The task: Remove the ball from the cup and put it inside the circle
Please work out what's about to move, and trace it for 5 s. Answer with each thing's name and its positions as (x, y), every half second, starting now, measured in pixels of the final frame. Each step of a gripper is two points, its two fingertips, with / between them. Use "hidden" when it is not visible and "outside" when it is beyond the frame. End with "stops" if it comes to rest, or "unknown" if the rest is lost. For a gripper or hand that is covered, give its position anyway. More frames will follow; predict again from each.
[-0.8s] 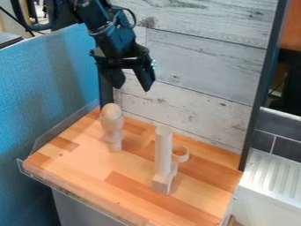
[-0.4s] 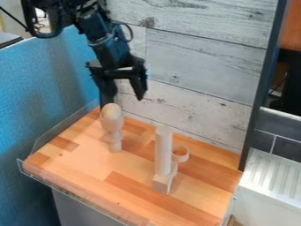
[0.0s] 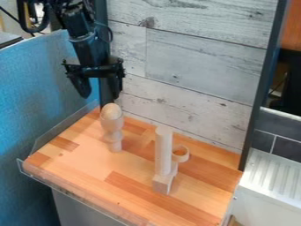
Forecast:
wooden ball: (111, 112) (111, 112) (111, 112) (111, 112) (111, 112) (111, 112) (106, 111) (114, 109) (132, 108) (150, 107) (161, 117)
wooden egg cup: (112, 126) (112, 126) (112, 126) (112, 126) (112, 126) (112, 126) (109, 125) (107, 126) (88, 133) (70, 141) (66, 141)
black robot gripper: (86, 98)/(116, 99) (88, 108)/(117, 111) (90, 113)/(118, 117) (90, 108)/(119, 112) (91, 104)/(120, 107) (93, 106)/(120, 109) (95, 109)/(116, 112) (103, 107)/(123, 109) (121, 106)/(141, 109) (139, 106)/(159, 108) (150, 115)/(169, 118)

